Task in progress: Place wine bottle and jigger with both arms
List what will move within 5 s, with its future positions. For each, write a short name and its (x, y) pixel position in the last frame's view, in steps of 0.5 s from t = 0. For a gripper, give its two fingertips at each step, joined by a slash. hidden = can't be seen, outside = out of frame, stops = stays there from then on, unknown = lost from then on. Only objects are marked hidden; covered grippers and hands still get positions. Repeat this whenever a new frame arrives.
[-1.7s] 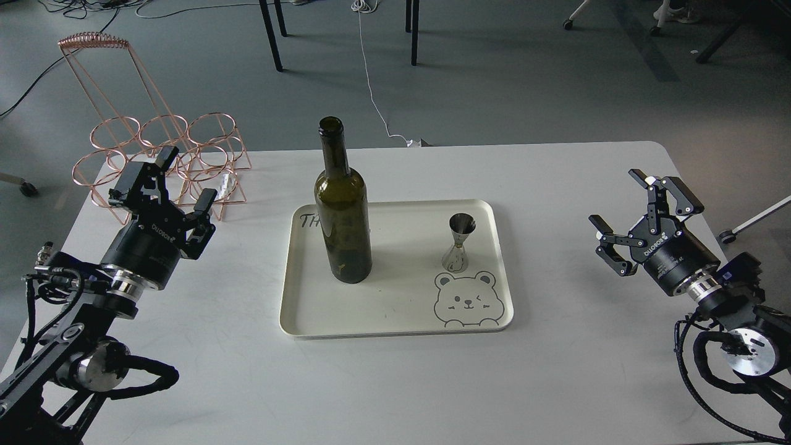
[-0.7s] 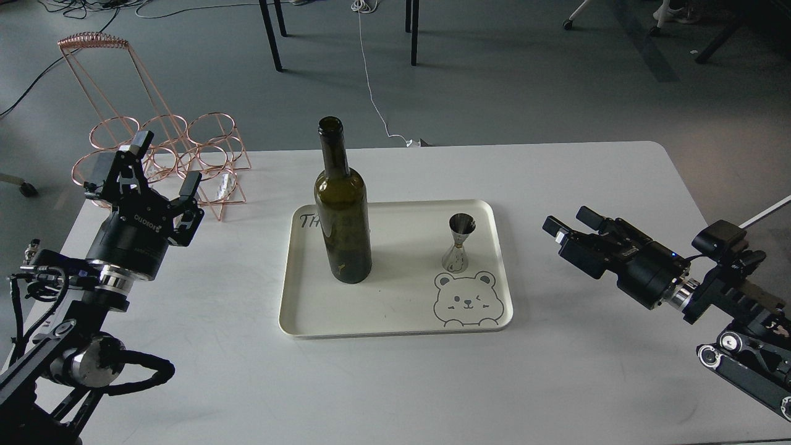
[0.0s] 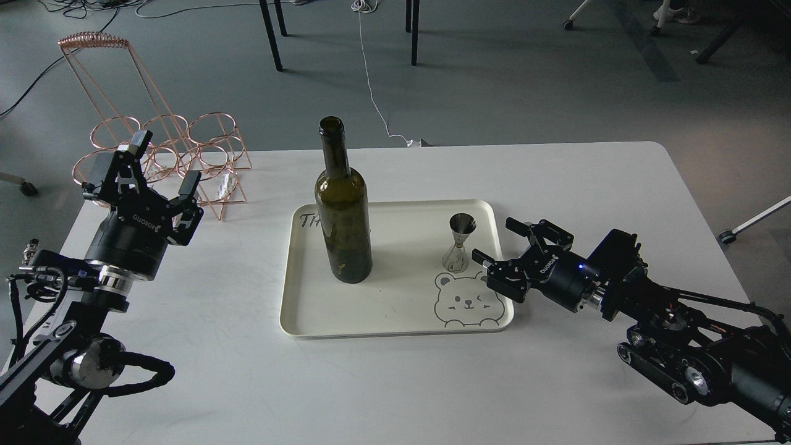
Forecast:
steel jigger: (459, 242) (459, 242) (461, 241) (508, 221) (579, 213) (606, 232) stops
robot's left gripper: (149, 135)/(198, 171) (150, 131)/(200, 168) (149, 130)/(198, 167) (146, 125)/(196, 163) (146, 123)/(196, 161) (147, 123)/(197, 161) (146, 122)/(197, 160) (148, 123)/(198, 161) (151, 124)/(200, 163) (147, 106)/(195, 147) (288, 201)/(263, 188)
robot's right gripper: (469, 250)/(495, 226) (445, 248)/(463, 231) (444, 237)/(450, 232) (501, 188)/(508, 183) (581, 213)/(589, 210) (598, 221)/(608, 218) (590, 227)/(625, 217) (646, 266)/(687, 251) (638, 204)/(660, 218) (604, 96)/(587, 140) (590, 109)/(568, 153)

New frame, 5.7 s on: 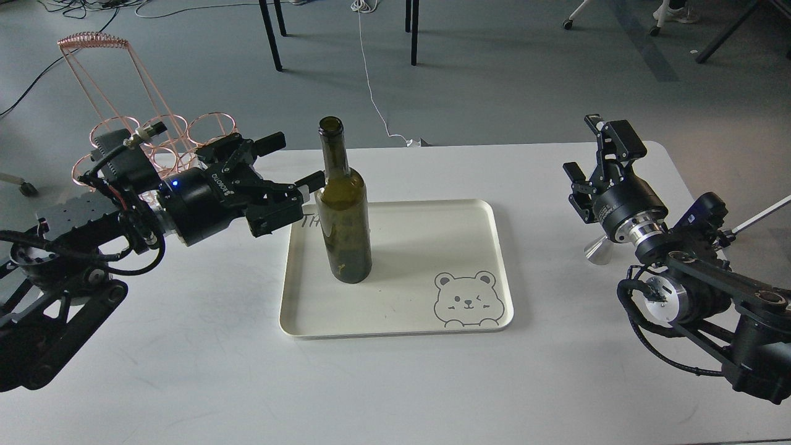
dark green wine bottle: (344, 210) (344, 210) (344, 210) (352, 216) (297, 103) (167, 66) (172, 83) (175, 88) (177, 94) (181, 104) (190, 126)
robot's left gripper: (327, 180)/(292, 145) (366, 173)/(332, 137) (371, 159)/(359, 147) (369, 151)/(363, 144) outside outside outside outside (178, 4)/outside (181, 21)/(167, 15) (193, 57)/(179, 51)
robot's right gripper: (592, 118)/(570, 162) (592, 121)/(570, 165) (593, 122)/(572, 166) (589, 126)/(567, 170) (586, 128)/(566, 171) (586, 129)/(565, 172) (588, 132)/(567, 175) (588, 133)/(568, 176) stops

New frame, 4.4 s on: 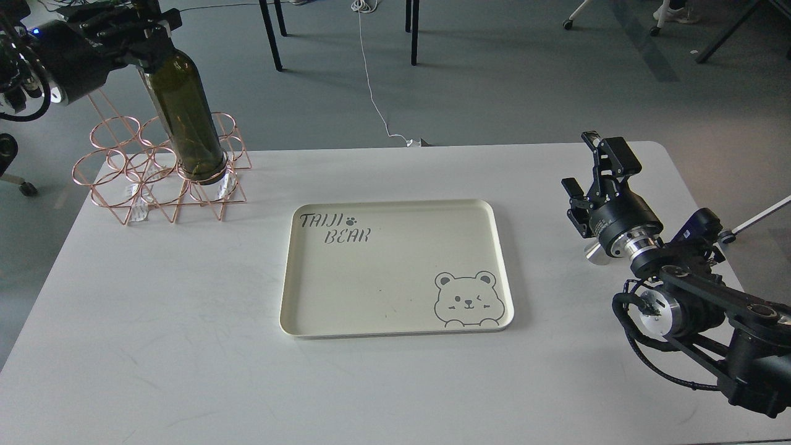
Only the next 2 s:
dark green wine bottle: (180, 101) (189, 123) (192, 134) stops
robot's left gripper: (180, 19)/(166, 13) (194, 54)/(180, 48) (200, 77)/(171, 66) (192, 60)/(146, 46) outside

